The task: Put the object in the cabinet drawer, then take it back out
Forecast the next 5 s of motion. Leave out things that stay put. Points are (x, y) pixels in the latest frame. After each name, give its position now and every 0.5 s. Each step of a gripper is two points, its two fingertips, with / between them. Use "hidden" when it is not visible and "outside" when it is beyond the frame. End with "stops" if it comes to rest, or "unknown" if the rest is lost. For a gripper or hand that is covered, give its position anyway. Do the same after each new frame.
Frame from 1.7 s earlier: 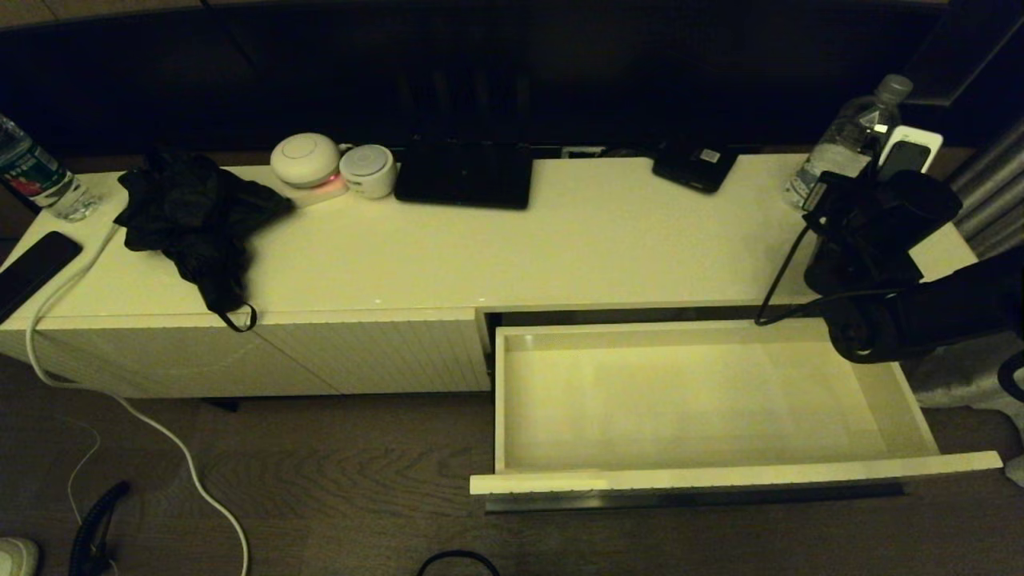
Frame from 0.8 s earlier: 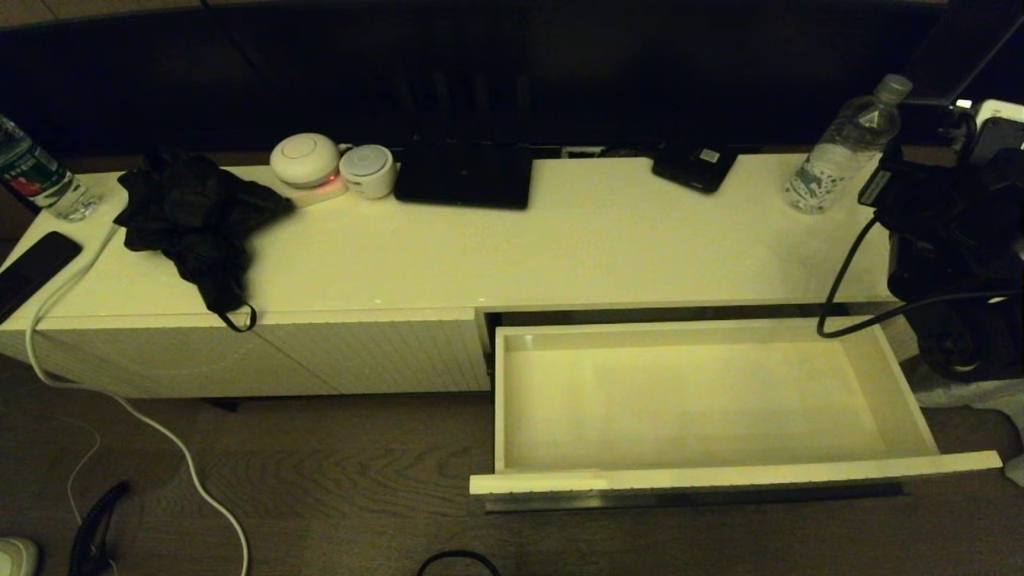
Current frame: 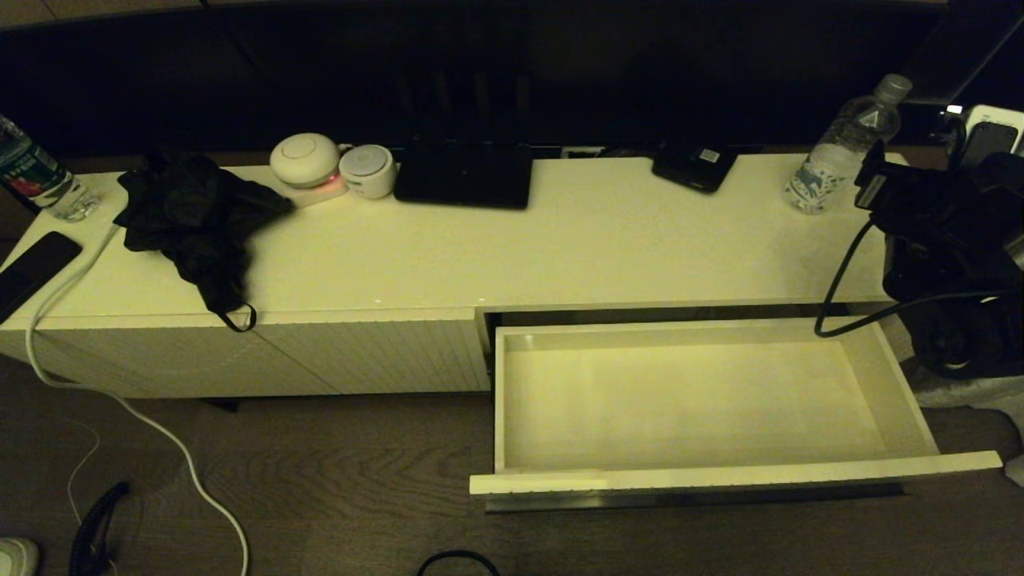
clear plastic bottle with grey cap: (843, 149) (843, 149) (843, 149) (843, 149) (843, 149) (843, 149) (842, 148) (836, 146) (830, 143) (830, 141) (856, 119)
robot's right gripper: (870, 149)/(959, 171) (838, 149)/(924, 170) (828, 124)/(911, 144) (811, 123)/(890, 142) (799, 121)/(875, 140) (793, 136)/(867, 152) (782, 143)/(857, 154) (769, 144)/(843, 149) (783, 145)/(834, 149) (789, 146)/(827, 149) (816, 121)/(858, 123)

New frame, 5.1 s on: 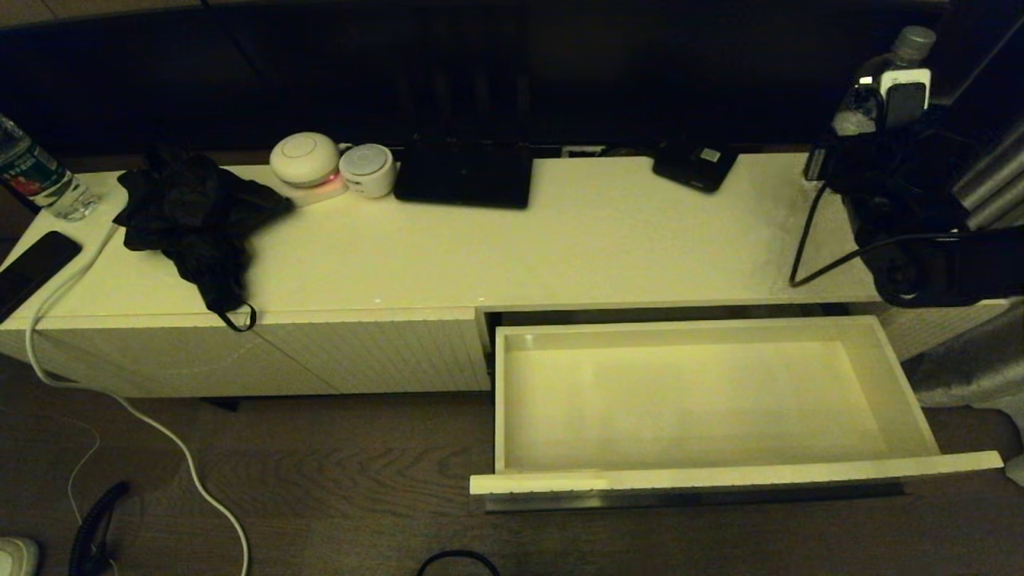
clear plastic bottle with grey cap: (866, 110) (914, 122) (856, 231) (792, 333) (745, 395) (734, 413) (734, 425) (733, 421) (721, 408) (683, 384) (685, 382)
robot's right gripper: (822, 121)/(867, 121) (854, 140)/(907, 127) (800, 248)/(843, 213) (748, 377)/(770, 333) (733, 418)/(742, 372) (733, 436)/(735, 391) (742, 446)/(739, 403) (741, 449)/(738, 399) (738, 467)/(730, 399) (739, 465)/(732, 392) (770, 426)/(791, 349)

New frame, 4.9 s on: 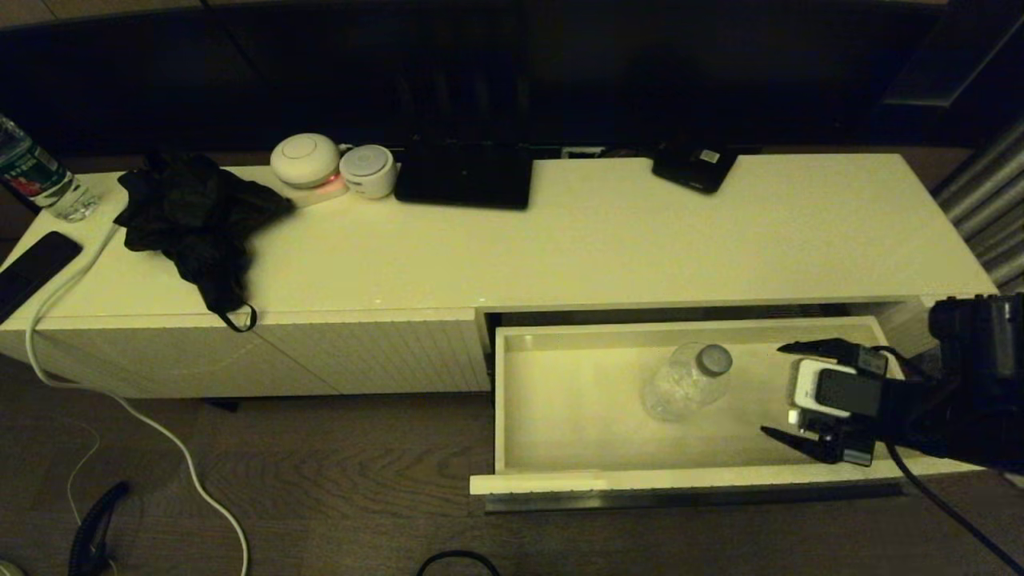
robot's right gripper: (764, 432)/(780, 354) (793, 388)/(848, 325) (771, 365)/(835, 334) (705, 366)/(767, 349) (679, 397)/(742, 378) (664, 418)/(729, 399) (676, 413)/(713, 401) (688, 408)/(690, 407) (706, 424)/(719, 419) (686, 409)/(734, 394) (647, 374)/(709, 357)

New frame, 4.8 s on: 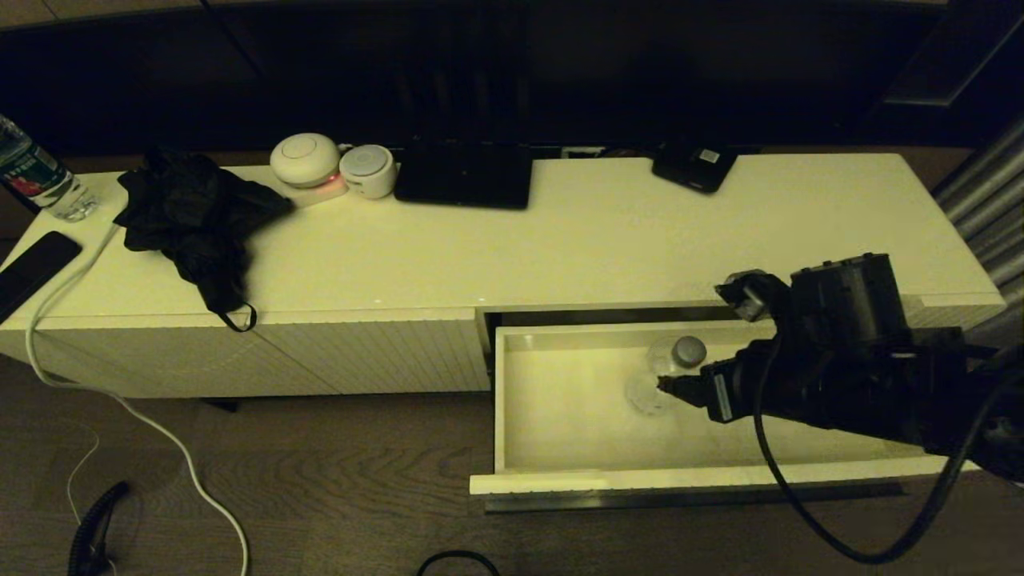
clear plastic bottle with grey cap: (666, 376) (666, 376) (666, 376) (672, 378) (705, 388) (738, 397) (754, 404) (743, 406) (730, 410) (718, 415) (716, 416)
robot's right gripper: (660, 384)/(718, 368) (636, 365)/(701, 348) (625, 361)/(690, 344) (641, 363)/(684, 352) (683, 383)/(725, 363) (727, 399)/(761, 366) (715, 407)/(742, 371) (690, 403)/(728, 355) (680, 409)/(724, 353) (643, 387)/(697, 333) (642, 377)/(680, 340)

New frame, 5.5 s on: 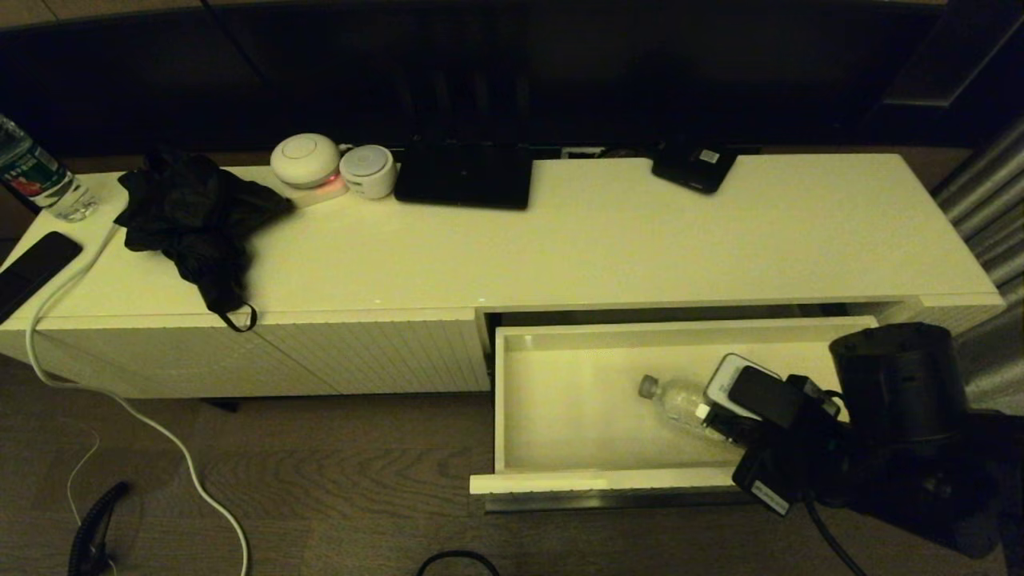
clear plastic bottle with grey cap: (718, 416) (718, 416) (717, 412) (715, 407) (706, 365) (698, 332) hidden hidden hidden hidden hidden
white cabinet drawer with dark handle: (717, 410) (717, 410) (715, 405) (714, 401) (707, 373) (699, 339) (693, 316) (687, 296) stops
robot's right gripper: (714, 421)/(715, 419) (757, 521)/(757, 518) (752, 540)/(753, 538) (736, 490)/(737, 488) (719, 448)/(720, 446) (701, 395)/(703, 394) (691, 353)/(692, 352) (682, 338)/(683, 337) (675, 324)/(676, 323) (681, 334)/(683, 333) (745, 423)/(746, 422)

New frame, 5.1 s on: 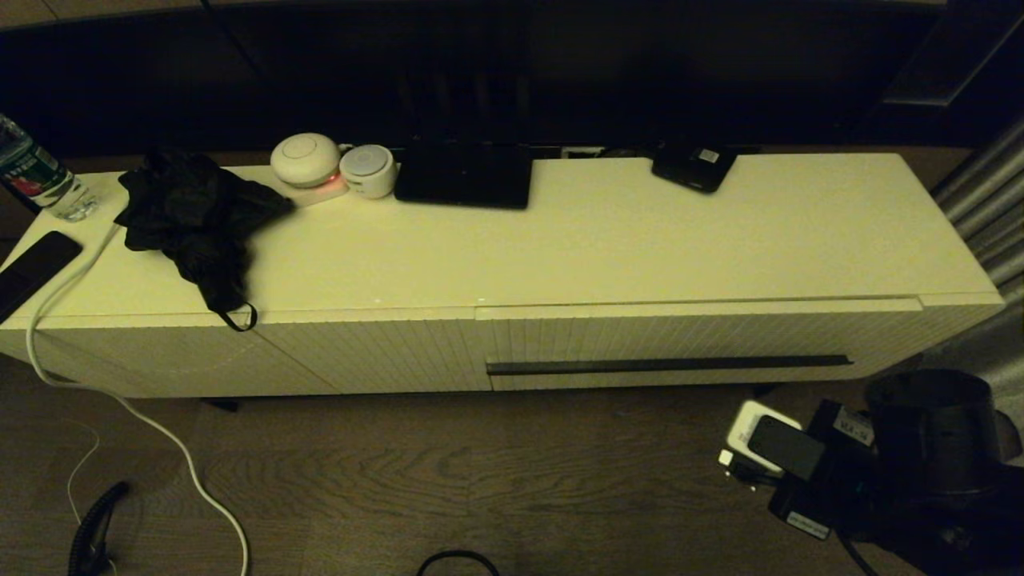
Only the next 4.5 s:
robot's right gripper: (753, 432)/(754, 430) (786, 477)/(786, 475) (754, 482)/(754, 479) (741, 480)/(741, 478) (728, 505)/(722, 459) (739, 513)/(726, 439) (727, 506)/(714, 427) (714, 489)/(704, 410) (708, 481)/(700, 405) (699, 466)/(694, 393)

